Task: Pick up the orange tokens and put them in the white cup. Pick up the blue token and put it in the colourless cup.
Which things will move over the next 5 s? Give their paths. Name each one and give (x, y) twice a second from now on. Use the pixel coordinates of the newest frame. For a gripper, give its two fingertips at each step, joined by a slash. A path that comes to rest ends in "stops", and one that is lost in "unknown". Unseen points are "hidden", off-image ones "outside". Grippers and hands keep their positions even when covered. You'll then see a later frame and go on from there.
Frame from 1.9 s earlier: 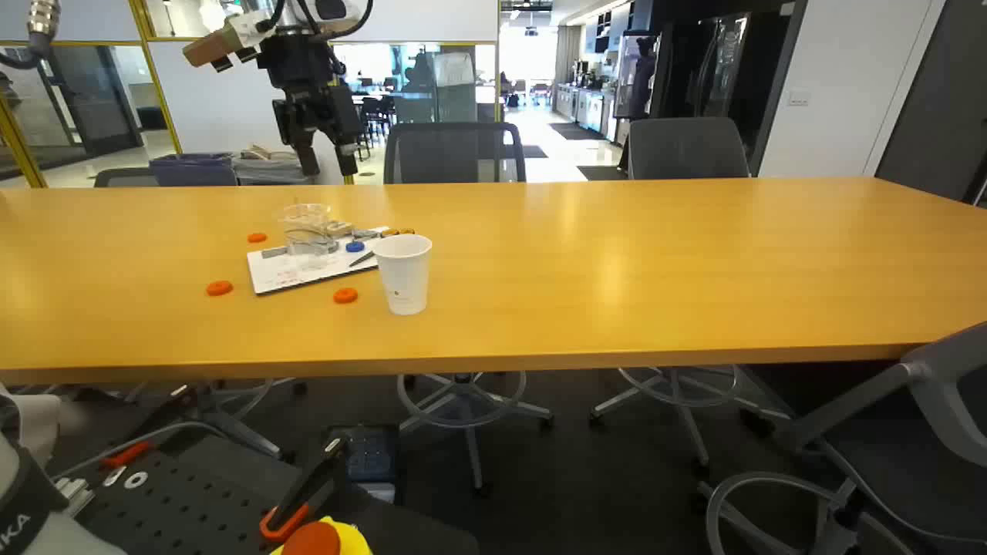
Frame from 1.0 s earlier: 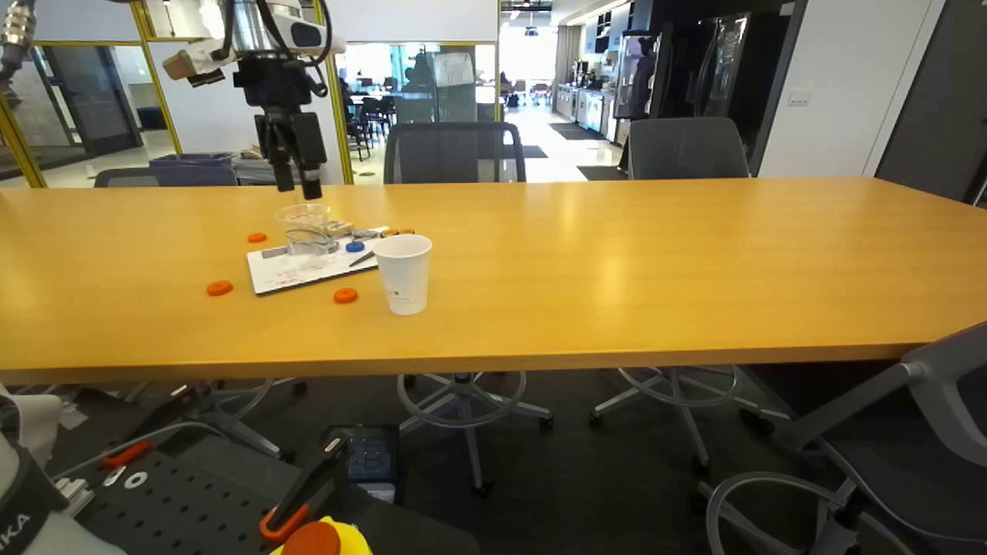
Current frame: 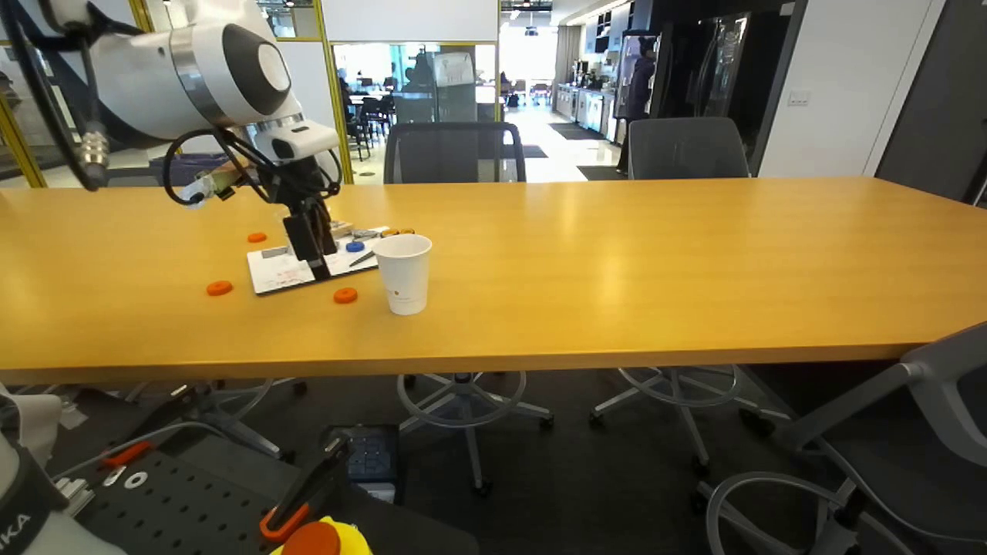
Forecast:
orange token: (345, 294) (345, 294) (345, 294) (345, 294) (345, 294) (345, 284) (343, 250) (373, 210) (394, 212) (409, 234) (413, 245)
gripper: (325, 277)/(330, 254) (333, 303)/(343, 280) (337, 308)/(350, 284) (336, 305)/(349, 280) (343, 305)/(351, 286) (344, 301)/(348, 289) (343, 259)/(342, 248) (384, 207)/(379, 200) (401, 216)/(392, 211) (417, 238)/(407, 233) (420, 247)/(409, 240)

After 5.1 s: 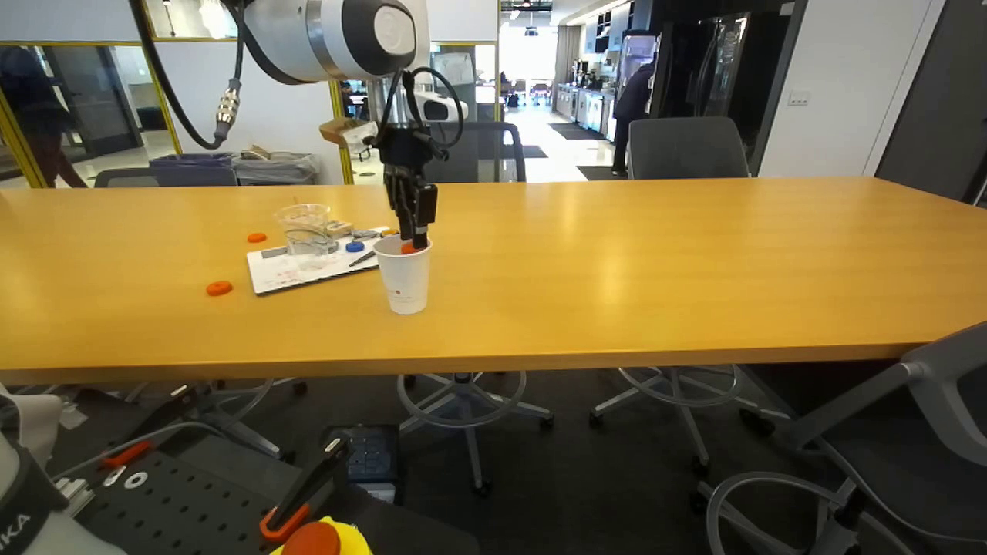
gripper: (421, 247)/(409, 240) (430, 221)/(404, 209) (397, 189)/(360, 179) (390, 238)/(344, 231) (418, 252)/(372, 252) (436, 255)/(391, 260) (438, 268)/(393, 272) stops

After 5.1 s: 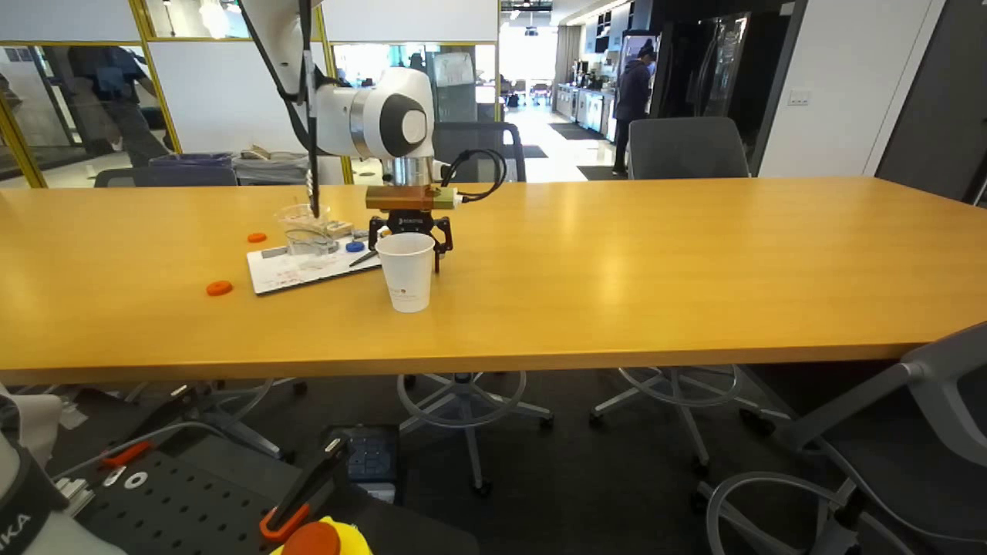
gripper: (435, 271)/(390, 272) (434, 271)/(389, 273) (434, 272)/(388, 273) (426, 274)/(402, 274) (422, 267)/(403, 267) (426, 215)/(406, 216) (425, 208)/(404, 208) (417, 226)/(395, 225) (424, 233)/(391, 231) (422, 213)/(375, 208) (366, 196)/(323, 191)

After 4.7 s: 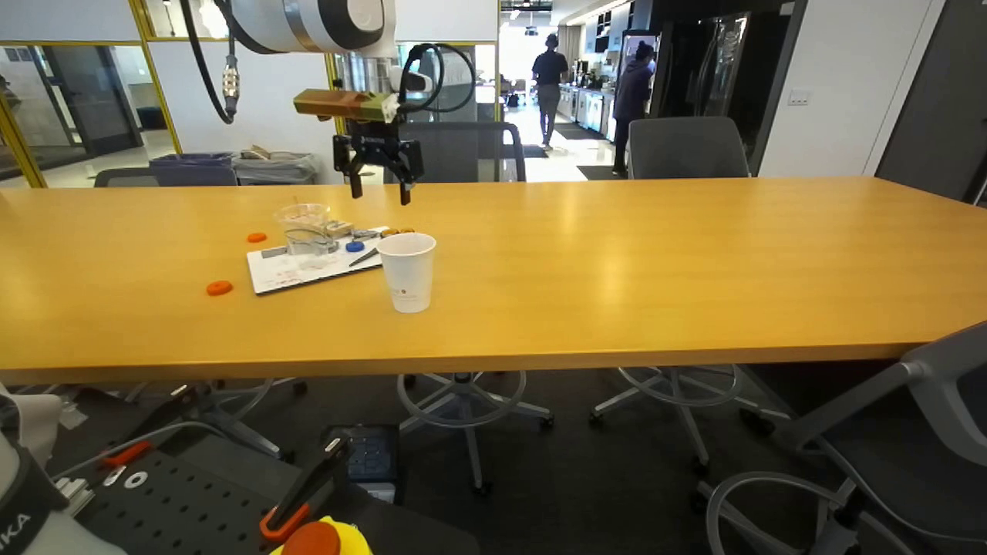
gripper: (405, 204)/(360, 199) (354, 199)/(313, 194) (356, 208)/(316, 204) (371, 228)/(332, 227) (372, 237)/(333, 236) (369, 238)/(330, 238) (365, 240)/(326, 240) (367, 245)/(327, 245) stops

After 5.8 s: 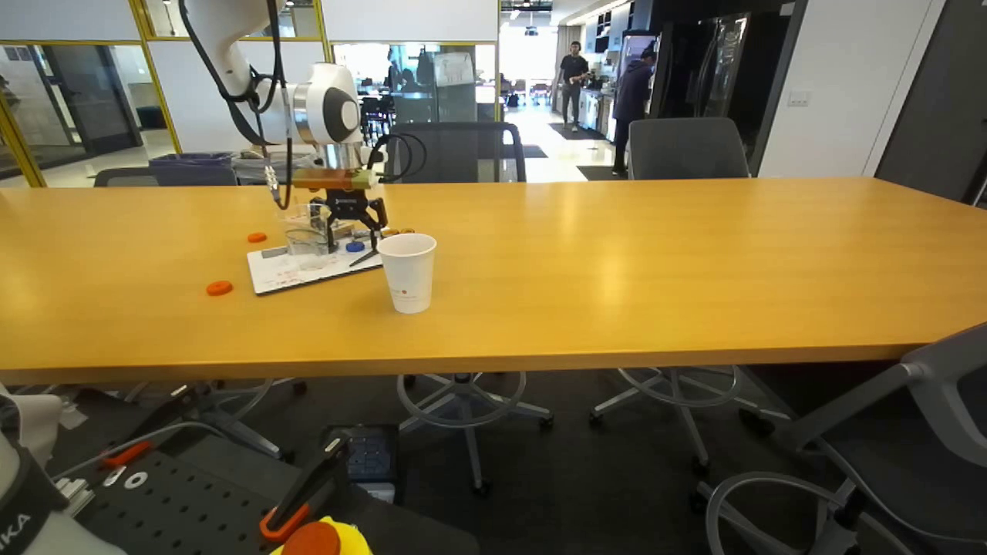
blue token: (355, 247) (354, 247) (352, 247) (351, 244) (350, 233) (347, 211) (341, 193) (324, 194) (312, 203) (314, 223) (316, 243)
gripper: (374, 247)/(333, 247) (366, 246)/(341, 247) (363, 246)/(346, 247) (365, 244)/(348, 246) (363, 231)/(346, 233) (363, 204)/(345, 205) (354, 191)/(336, 192) (338, 195)/(319, 194) (325, 203)/(304, 201) (318, 208)/(297, 205) (332, 198)/(289, 192)

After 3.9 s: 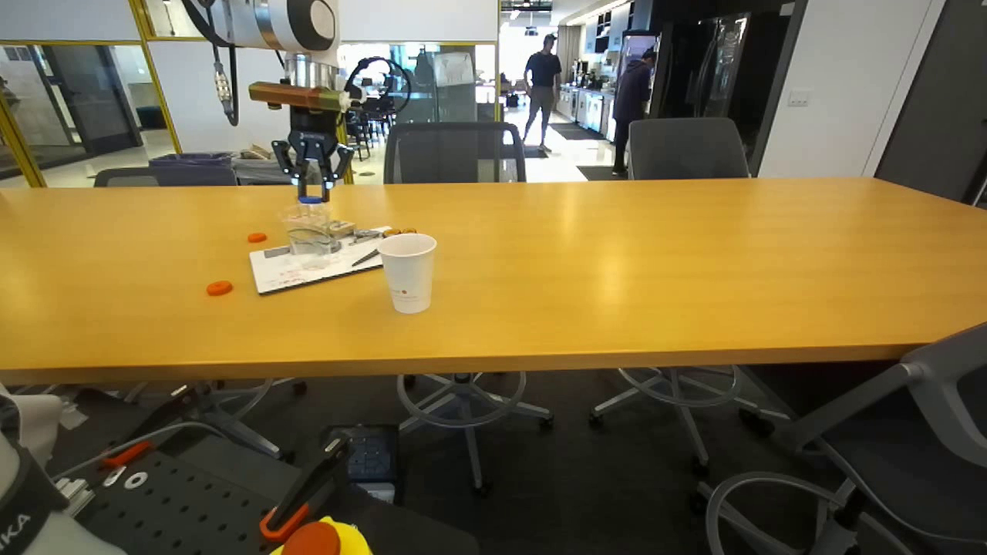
blue token: (311, 200) (314, 220) (316, 240) (318, 259) stops
gripper: (326, 202)/(306, 200) (318, 208)/(297, 205) (331, 201)/(291, 195) (306, 183)/(260, 176) (234, 207)/(192, 201) (211, 249)/(172, 240) (222, 282)/(183, 274) (238, 294)/(203, 286) (243, 292)/(209, 282) (238, 291)/(205, 279) (233, 293)/(199, 281)

